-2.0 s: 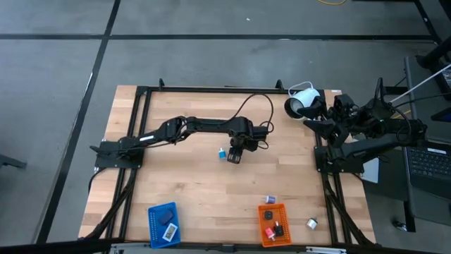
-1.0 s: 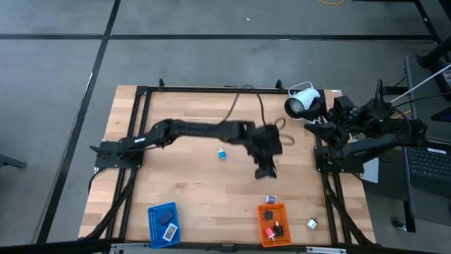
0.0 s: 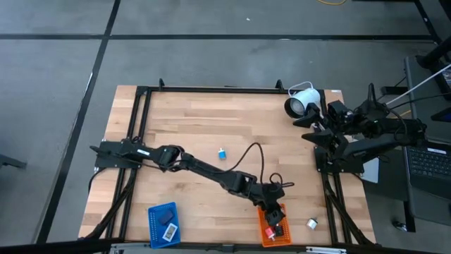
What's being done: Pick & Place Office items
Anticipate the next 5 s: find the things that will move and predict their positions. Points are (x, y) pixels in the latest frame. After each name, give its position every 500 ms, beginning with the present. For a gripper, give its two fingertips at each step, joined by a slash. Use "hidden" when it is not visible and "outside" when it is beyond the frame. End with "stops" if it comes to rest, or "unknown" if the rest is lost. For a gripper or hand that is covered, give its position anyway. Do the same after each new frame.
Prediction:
orange basket: (274, 225) (274, 225) (274, 225) (270, 220) (270, 207) stops
small blue and silver cylinder: hidden hidden hidden (274, 209) (272, 198) hidden hidden (272, 195) stops
small purple cylinder: hidden hidden hidden (271, 194) hidden hidden hidden hidden (270, 183) stops
small red cylinder: (270, 233) (270, 233) (270, 233) (265, 227) (264, 216) stops
small black cube: (268, 215) (268, 215) hidden hidden hidden hidden (264, 200) stops
black block with white tip: (279, 230) (279, 230) (279, 231) (273, 226) (273, 214) stops
robot's left gripper: (283, 210)/(285, 215) (281, 208)/(284, 216) (279, 215)/(280, 219) (267, 210)/(267, 210) (269, 197)/(269, 197) (270, 197)/(270, 197) (280, 199)/(281, 202) (245, 149)/(255, 153) (222, 151)/(234, 152) (218, 157)/(231, 157) (218, 158)/(230, 158)
robot's right gripper: (302, 136)/(293, 124) (296, 138)/(288, 126) (296, 138)/(288, 126) (296, 138)/(288, 126) (296, 138)/(288, 126) (296, 138)/(288, 126) (297, 138)/(289, 125) (297, 137)/(289, 125) (300, 144)/(290, 131) (301, 147)/(290, 135) (300, 148)/(289, 135)

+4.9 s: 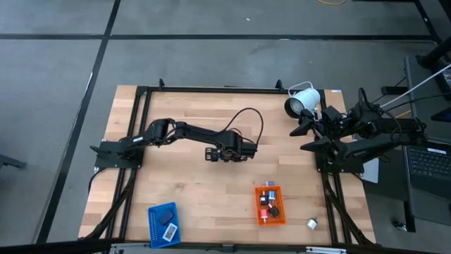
small blue and white cylinder: (221, 156) hidden (225, 153) (230, 153) hidden hidden hidden hidden (271, 206) stops
robot's left gripper: (217, 158)/(230, 158) (219, 153)/(228, 154) (218, 151)/(227, 151) (224, 154)/(229, 154) (256, 147)/(262, 148) (273, 167)/(277, 169) (277, 194)/(280, 197) (273, 198)/(277, 203) (289, 178)/(294, 185) (252, 102)/(261, 110) (216, 83)/(224, 93)
robot's right gripper: (301, 148)/(290, 135) (299, 148)/(288, 135) (298, 148)/(288, 135) (298, 148)/(288, 135) (297, 146)/(287, 133) (297, 143)/(287, 130) (296, 142)/(287, 130) (295, 140)/(286, 129) (290, 123)/(285, 113) (277, 136)/(275, 127) (261, 137)/(270, 134)

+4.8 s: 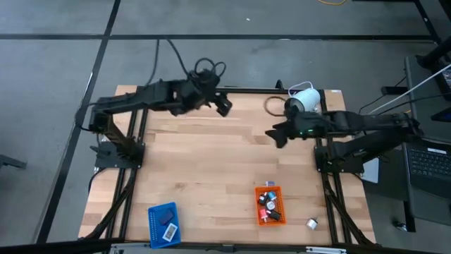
robot's left gripper: (220, 83)/(230, 91) (218, 92)/(223, 104) (224, 97)/(229, 108) (230, 112)/(238, 121) (238, 143)/(247, 152) (246, 158)/(256, 167) stops
robot's right gripper: (265, 133)/(272, 127) (253, 154)/(263, 151) (276, 189)/(278, 175) (285, 191)/(274, 179) (312, 206)/(300, 195) (317, 222)/(305, 214) (317, 227)/(305, 219) (317, 230)/(304, 221) (315, 225)/(304, 216) (310, 222)/(305, 217) (302, 227)/(297, 222)

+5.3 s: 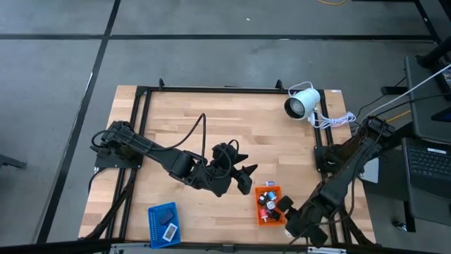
orange basket: (270, 205) (270, 205) (270, 205) (270, 205) (270, 205) (270, 205) (266, 206) (260, 201) (256, 198) stops
small blue and silver cylinder: (271, 195) hidden hidden hidden hidden hidden hidden (264, 193) hidden hidden (260, 188)
small blue and white cylinder: (271, 205) hidden hidden hidden hidden hidden hidden (262, 201) (259, 198) stops
small white block: (289, 231) hidden hidden (262, 207) (262, 207) (262, 207) (258, 209) (253, 204) (249, 200) stops
small red cylinder: (264, 214) (264, 214) (264, 214) (264, 216) (264, 216) (264, 216) (261, 217) (255, 213) (252, 209) stops
small black cube: (263, 199) (263, 199) hidden hidden hidden hidden hidden hidden hidden hidden (251, 190)
black block with white tip: (275, 215) hidden hidden hidden (275, 215) (275, 215) (270, 215) (265, 210) (261, 207) stops
robot's left gripper: (249, 156)/(258, 164) (249, 155)/(258, 164) (248, 155)/(257, 165) (247, 154)/(256, 163) (249, 151)/(258, 160) (244, 153)/(253, 163) (243, 153)/(251, 163) (243, 151)/(252, 160) (243, 149)/(252, 158) (245, 155)/(252, 165) (239, 145)/(247, 155)
robot's right gripper: (294, 234)/(288, 228) (273, 212)/(269, 206) (270, 213)/(265, 197) (265, 204)/(264, 199) (260, 196)/(260, 196) (261, 197)/(260, 197) (251, 196)/(251, 196) (246, 184)/(246, 184) (246, 183)/(246, 182) (270, 179)/(269, 170) (274, 185)/(279, 177)

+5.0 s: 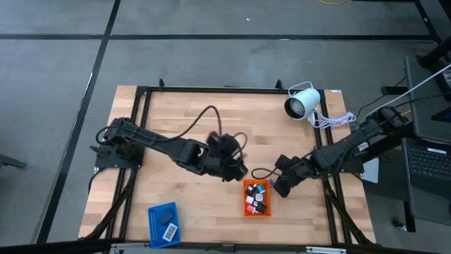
small purple cylinder: (271, 183) (271, 183) (271, 183) hidden hidden hidden hidden hidden hidden (249, 189) (247, 192)
robot's left gripper: (239, 145)/(247, 155) (209, 142)/(219, 150) (199, 155)/(209, 164) (199, 163)/(209, 171) (199, 162)/(208, 171) (198, 162)/(208, 171) (198, 162)/(208, 171) (199, 161)/(209, 170) (209, 173)/(217, 183) (210, 174)/(216, 182) (209, 169)/(216, 177)
robot's right gripper: (274, 185)/(279, 177) (275, 182)/(282, 176) (272, 182)/(278, 176) (267, 191)/(273, 185) (263, 183)/(269, 177) (266, 184)/(273, 178) (269, 180)/(273, 177) (267, 170)/(270, 167) (259, 189)/(260, 184) (250, 191)/(251, 186) (244, 193)/(249, 178)

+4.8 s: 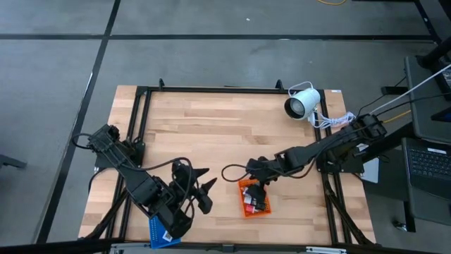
robot's left gripper: (210, 170)/(217, 178) (207, 185)/(214, 192) (233, 188)/(234, 202) (223, 170)/(223, 188) (234, 171)/(232, 187) (233, 171)/(229, 182) (223, 166)/(221, 176) (208, 167)/(205, 175) (179, 153)/(175, 162) (180, 164)/(176, 173) (182, 169)/(180, 177)
robot's right gripper: (246, 193)/(250, 180) (245, 194)/(249, 178) (270, 187)/(250, 164) (375, 171)/(339, 148) (325, 179)/(303, 156) (311, 174)/(295, 154) (297, 169)/(287, 151) (289, 169)/(280, 153) (286, 166)/(279, 151) stops

